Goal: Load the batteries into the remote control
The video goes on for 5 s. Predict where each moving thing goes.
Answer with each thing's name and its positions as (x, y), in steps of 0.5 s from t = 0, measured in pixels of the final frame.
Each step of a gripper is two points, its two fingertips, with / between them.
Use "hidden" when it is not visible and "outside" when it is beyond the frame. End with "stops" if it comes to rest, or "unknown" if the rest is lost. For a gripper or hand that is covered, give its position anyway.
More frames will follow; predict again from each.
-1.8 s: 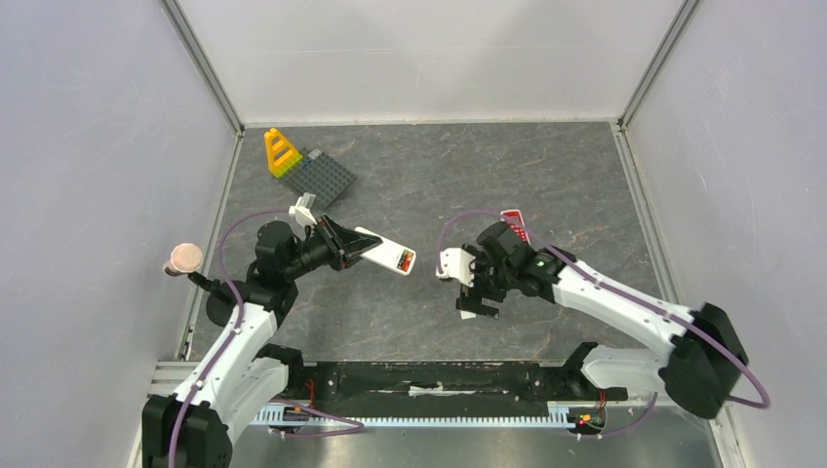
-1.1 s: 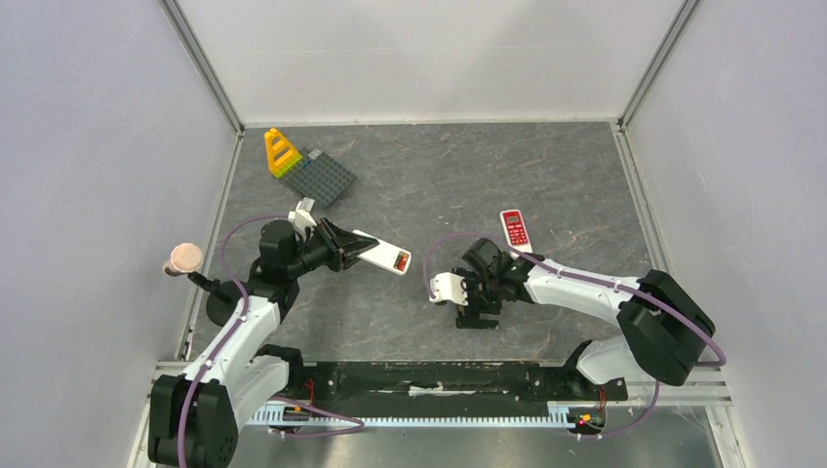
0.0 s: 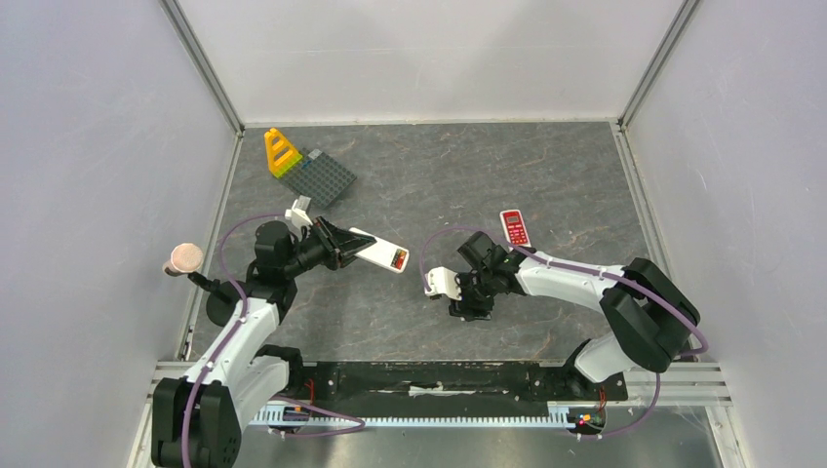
white remote control: (379, 251) (378, 251) (381, 265) (406, 278) (412, 268) stops
white battery cover: hidden hidden hidden (444, 280) (429, 281) stops
robot's left gripper: (372, 242)/(373, 239) (371, 242)/(372, 239) (374, 256)/(376, 254) (402, 265)/(405, 264) (406, 258)/(409, 257) (408, 256)/(411, 255) (410, 259)/(413, 259) stops
robot's right gripper: (467, 318)/(465, 299) (467, 316)/(466, 298) (456, 301)/(459, 283) (442, 291)/(449, 273) (428, 294)/(435, 276) stops

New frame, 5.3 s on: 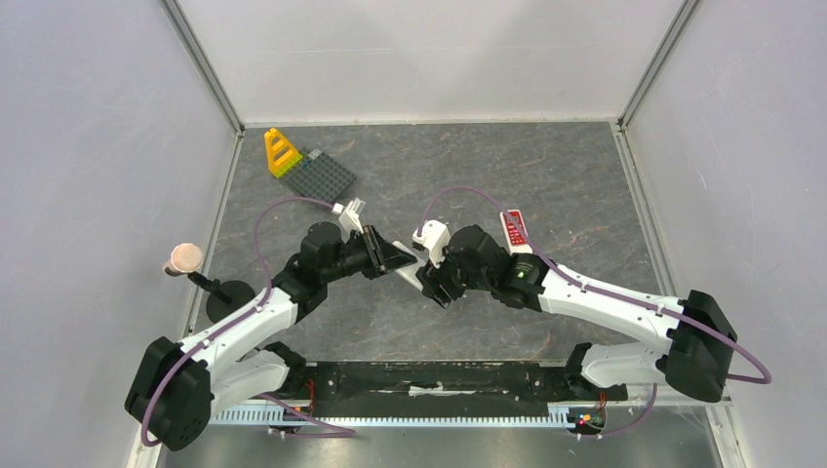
white remote control: (415, 269) (417, 266) (419, 263) (416, 255) (413, 248) (409, 244) (405, 240) (401, 235) (402, 242) (405, 251) (406, 251)
white battery cover: hidden hidden (434, 277) (433, 267) (431, 258) (428, 254) (424, 249) (420, 246) (420, 256) (422, 267) (424, 266)
robot's left gripper: (413, 259)/(415, 258) (417, 258)/(419, 257) (412, 252)/(414, 250) (408, 244)/(409, 241) (406, 236)/(406, 233) (403, 234)/(403, 231) (401, 231)/(400, 228) (399, 226)/(398, 223) (397, 224)/(397, 221) (405, 242)/(405, 240) (402, 239)/(402, 236)
robot's right gripper: (424, 292)/(436, 271) (417, 286)/(441, 254) (425, 243)/(459, 228) (430, 247)/(451, 252) (426, 254)/(435, 259) (428, 253)/(432, 256) (423, 250)/(426, 253) (416, 246)/(419, 249) (411, 248)/(414, 251) (422, 255)/(431, 261) (428, 269)/(432, 275)

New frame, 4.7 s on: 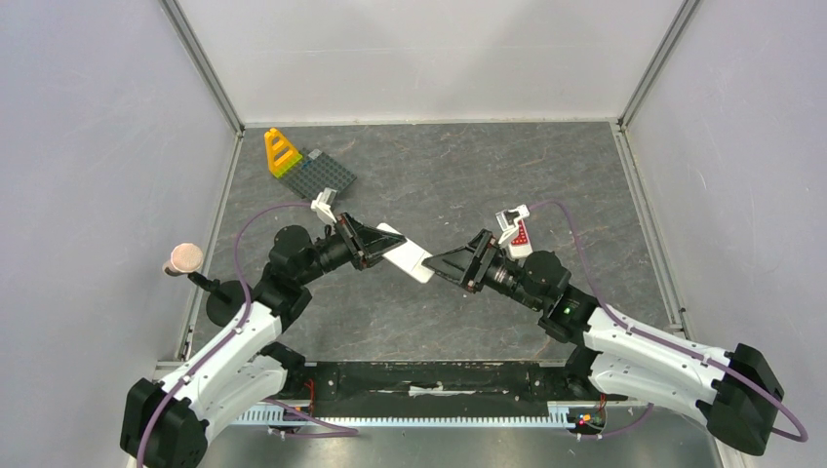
white remote control: (406, 253) (406, 249) (404, 245) (399, 240) (407, 253) (413, 264) (413, 268) (412, 273) (426, 259) hidden hidden
white battery cover: (423, 269) (425, 264) (423, 258) (417, 255) (420, 271) (423, 285) (420, 291) (418, 297) (431, 281) hidden hidden
robot's left gripper: (404, 239)/(404, 237) (402, 236)/(402, 234) (401, 233)/(401, 230) (399, 226)/(399, 224) (404, 227)/(406, 225) (417, 250)/(419, 249) (421, 255)/(422, 255) (423, 259)/(423, 259) (401, 243)/(415, 242) (356, 248)/(377, 242) (353, 253)/(377, 247)
robot's right gripper: (424, 262)/(432, 268) (429, 265)/(431, 270) (426, 261)/(427, 263) (418, 258)/(419, 260) (417, 265)/(418, 267) (423, 264)/(434, 264) (419, 295)/(424, 278) (417, 292)/(418, 289) (430, 279)/(431, 277) (490, 255)/(494, 253) (505, 260)/(510, 259)

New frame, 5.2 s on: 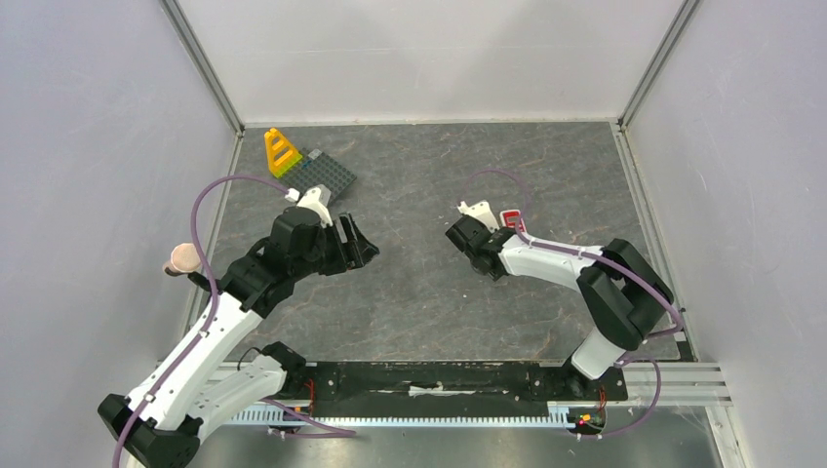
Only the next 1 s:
robot's left gripper: (352, 255)/(376, 249) (342, 263)/(368, 254) (325, 274)/(352, 265)
robot's right gripper: (503, 260)/(508, 258) (483, 270)/(503, 262) (490, 261)/(526, 257)

